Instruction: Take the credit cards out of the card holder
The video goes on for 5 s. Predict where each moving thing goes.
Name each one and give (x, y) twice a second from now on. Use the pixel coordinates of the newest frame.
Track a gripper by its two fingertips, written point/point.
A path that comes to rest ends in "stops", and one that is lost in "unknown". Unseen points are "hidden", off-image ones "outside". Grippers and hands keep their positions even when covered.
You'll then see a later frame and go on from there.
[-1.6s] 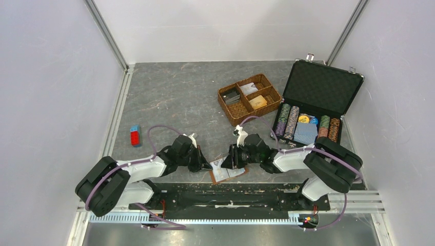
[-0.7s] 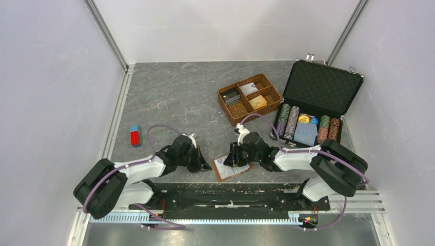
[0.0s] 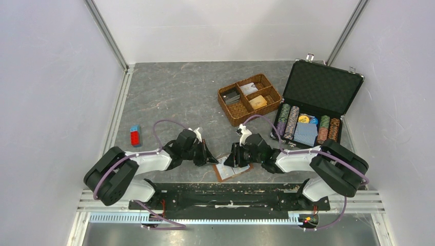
white credit card: (225, 167) (226, 167) (226, 168) (227, 168) (229, 166) (234, 163) (238, 160) (238, 156) (237, 152) (235, 156) (232, 166)
robot's left gripper: (218, 162)/(218, 162) (217, 164)/(217, 164) (217, 164)/(217, 164) (217, 165)/(217, 165) (218, 165)/(218, 165) (218, 165)/(218, 165) (216, 163)/(218, 162) (218, 153)/(224, 151) (228, 149)/(233, 146) (234, 145)/(234, 145) (233, 158)/(233, 158)
robot's right gripper: (225, 163)/(229, 162) (227, 163)/(230, 162) (229, 165)/(231, 165) (230, 166)/(230, 166) (234, 164)/(234, 164) (240, 161)/(240, 161) (246, 156)/(246, 156) (243, 151)/(243, 151) (243, 149)/(243, 149) (241, 153)/(241, 153) (242, 144)/(243, 142)

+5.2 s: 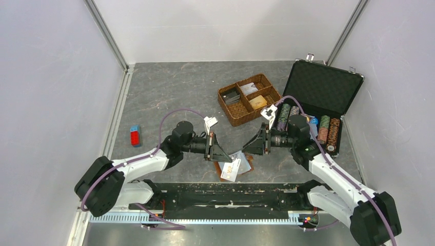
white credit card: (231, 169) (230, 172) (229, 173) (228, 174) (228, 174) (235, 149) (245, 115) (253, 83) (251, 81) (249, 83) (248, 86)
robot's left gripper: (232, 160)/(232, 160) (231, 163)/(231, 163) (231, 163)/(231, 163) (231, 164)/(231, 164) (230, 165)/(230, 165) (226, 159)/(231, 161) (206, 146)/(220, 150) (192, 146)/(208, 151) stops
robot's right gripper: (242, 150)/(243, 148) (236, 159)/(236, 157) (232, 162)/(232, 159) (232, 162)/(232, 161) (232, 162)/(232, 162) (234, 152)/(234, 152) (247, 110)/(247, 110) (260, 75)/(260, 75) (258, 73)/(258, 73) (255, 77)/(255, 77) (252, 82)/(252, 82)

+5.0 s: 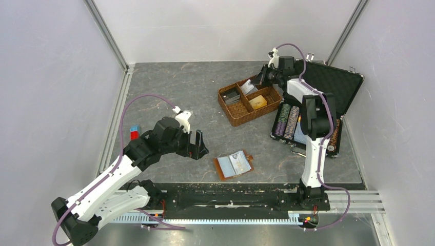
robot's left gripper: (191, 145)/(207, 151) (191, 145)/(207, 151) (191, 145)/(207, 151) (193, 146)/(208, 151) (208, 158)/(218, 158) (223, 161)/(228, 160) (228, 167)/(232, 167) (229, 166)/(233, 166) (230, 166)/(233, 165) stops
robot's right gripper: (252, 82)/(252, 82) (252, 82)/(253, 82) (254, 81)/(257, 81) (255, 84)/(258, 84) (246, 138)/(250, 137) (240, 153)/(243, 152) (241, 162)/(244, 161) stops

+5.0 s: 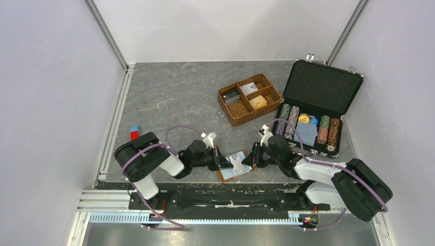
white credit card: (237, 164) (234, 164) (231, 164) (230, 166) (229, 169) (229, 172) (229, 173) (230, 173) (231, 166) (233, 146) (243, 111)
robot's left gripper: (233, 166)/(233, 166) (233, 165)/(234, 165) (231, 164)/(231, 164) (224, 165)/(224, 165) (222, 169)/(222, 169) (224, 171)/(224, 171) (224, 172)/(224, 172) (225, 171)/(225, 171) (223, 171)/(224, 171) (211, 154)/(224, 157) (186, 139)/(204, 143)
robot's right gripper: (242, 162)/(244, 162) (243, 162)/(244, 162) (243, 162)/(244, 162) (242, 161)/(245, 160) (234, 159)/(236, 155) (230, 160)/(231, 155) (232, 165)/(232, 161) (232, 166)/(232, 163) (231, 162)/(231, 162) (236, 140)/(236, 140) (246, 103)/(246, 103)

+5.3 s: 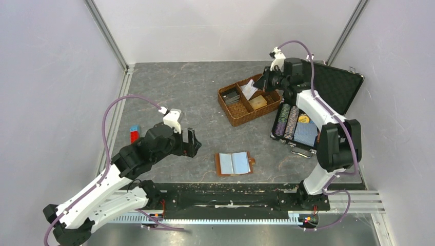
robot's left gripper: (182, 139)/(200, 143) (180, 139)/(198, 143) (178, 138)/(196, 143) (176, 137)/(194, 141) (176, 137)/(194, 141) (176, 137)/(194, 141) (176, 137)/(194, 141) (176, 137)/(194, 141) (175, 137)/(194, 140) (173, 137)/(192, 140) (171, 137)/(189, 139)
robot's right gripper: (254, 85)/(254, 85) (255, 77)/(255, 77) (253, 79)/(253, 79) (251, 80)/(251, 80) (250, 83)/(251, 84) (250, 83)/(252, 84) (253, 81)/(255, 81) (255, 80)/(257, 80) (246, 84)/(251, 84) (243, 114)/(261, 108) (257, 124)/(275, 121)

